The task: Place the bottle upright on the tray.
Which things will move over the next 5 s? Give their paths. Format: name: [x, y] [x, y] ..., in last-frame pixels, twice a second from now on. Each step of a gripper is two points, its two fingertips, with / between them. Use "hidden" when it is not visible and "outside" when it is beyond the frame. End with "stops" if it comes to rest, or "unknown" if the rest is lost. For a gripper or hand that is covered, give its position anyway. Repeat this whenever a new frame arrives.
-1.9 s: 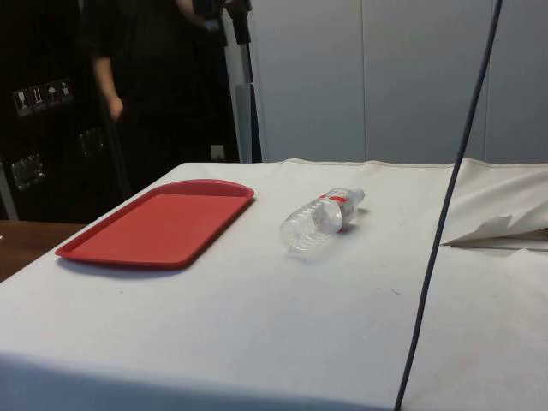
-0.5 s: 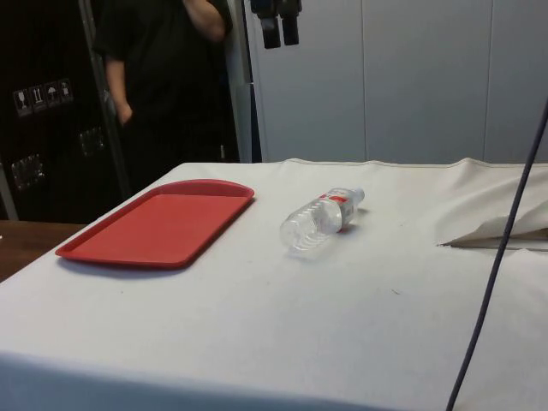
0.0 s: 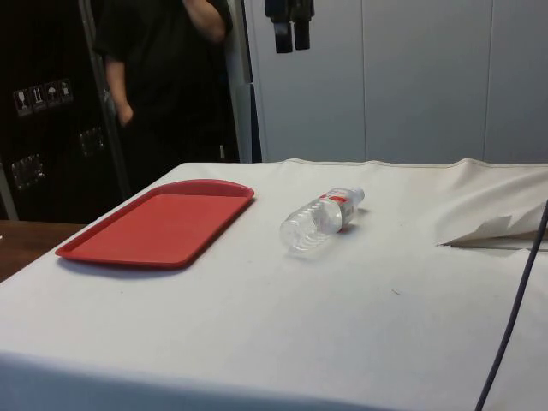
black two-finger gripper: [284, 52]/[302, 49] [290, 60]/[309, 56] [295, 62]/[313, 57] [291, 73]/[315, 67] [289, 83]/[318, 76] [290, 91]/[323, 83] [292, 98]/[328, 89] [292, 104]/[331, 94] [291, 108]/[334, 97] [290, 112]/[337, 101] [290, 113]/[340, 103]

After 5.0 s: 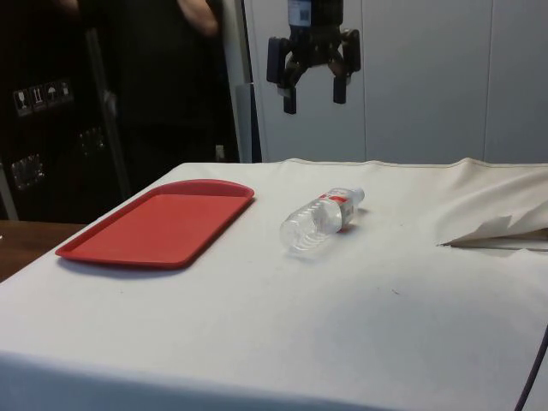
black two-finger gripper: [290, 113]/[340, 103] [295, 116]/[345, 105] [298, 119]/[348, 110] [299, 122]/[351, 114] [297, 123]/[352, 116] [296, 123]/[353, 118] [297, 126]/[354, 121] [294, 129]/[352, 126] [289, 134]/[348, 133] [287, 140]/[346, 142] [288, 148]/[347, 151]

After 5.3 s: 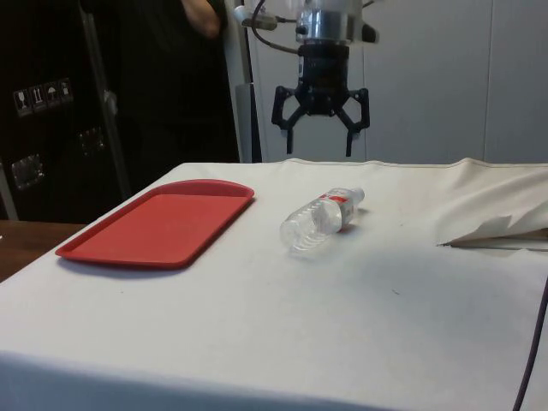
black two-finger gripper: [289, 153]/[348, 156] [291, 160]/[348, 164] [291, 167]/[348, 172] [292, 173]/[348, 178] [294, 178]/[348, 184] [298, 181]/[350, 187] [303, 176]/[353, 182] [308, 171]/[354, 179] [311, 170]/[356, 178] [312, 169]/[357, 179] [316, 170]/[360, 181]

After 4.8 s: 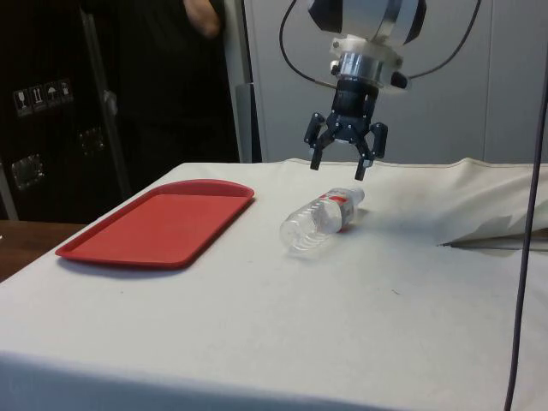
clear plastic bottle with red label: [320, 219] [320, 219] [320, 219] [320, 219] [320, 219] [320, 219] [320, 219] [320, 219] [320, 219] [317, 217] [310, 212]
black two-finger gripper: [314, 169]/[359, 180] [319, 172]/[363, 183] [320, 178]/[365, 189] [317, 182]/[360, 195] [314, 186]/[357, 200] [313, 191]/[354, 206] [314, 197]/[356, 214] [314, 200]/[356, 219] [313, 200]/[354, 219] [314, 201]/[348, 217] [321, 205]/[336, 213]

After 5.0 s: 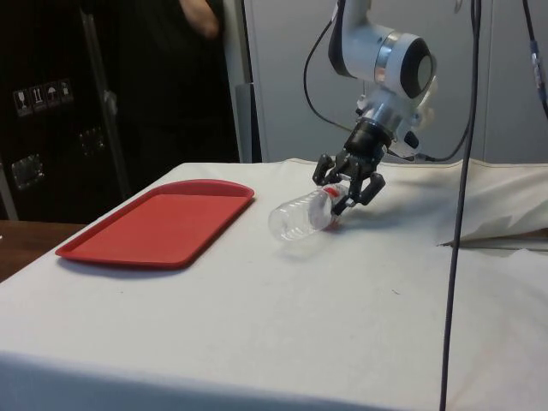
clear plastic bottle with red label: [310, 212] [310, 212] [302, 203] [285, 189] [262, 174] [239, 158] [218, 143] [198, 129] [180, 122] [166, 119] [160, 118]
black two-finger gripper: [321, 205]/[336, 213] [321, 205]/[336, 213] [313, 196]/[327, 204] [296, 182]/[310, 190] [273, 167]/[288, 175] [251, 152]/[266, 160] [231, 137]/[245, 145] [210, 122]/[225, 131] [193, 115]/[207, 122] [179, 110]/[193, 117] [172, 107]/[188, 113]

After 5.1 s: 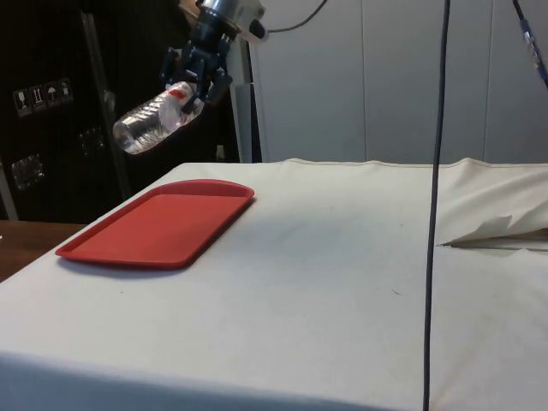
clear plastic bottle with red label: [158, 117] [159, 122] [159, 128] [159, 133] [160, 141] [161, 151] [164, 156] [169, 157] [173, 159] stops
black two-finger gripper: [171, 106]/[187, 112] [170, 108]/[187, 114] [169, 112]/[185, 117] [166, 116]/[182, 121] [164, 124]/[182, 128] [163, 133]/[181, 137] [165, 139]/[183, 142] [166, 140]/[185, 142] stops

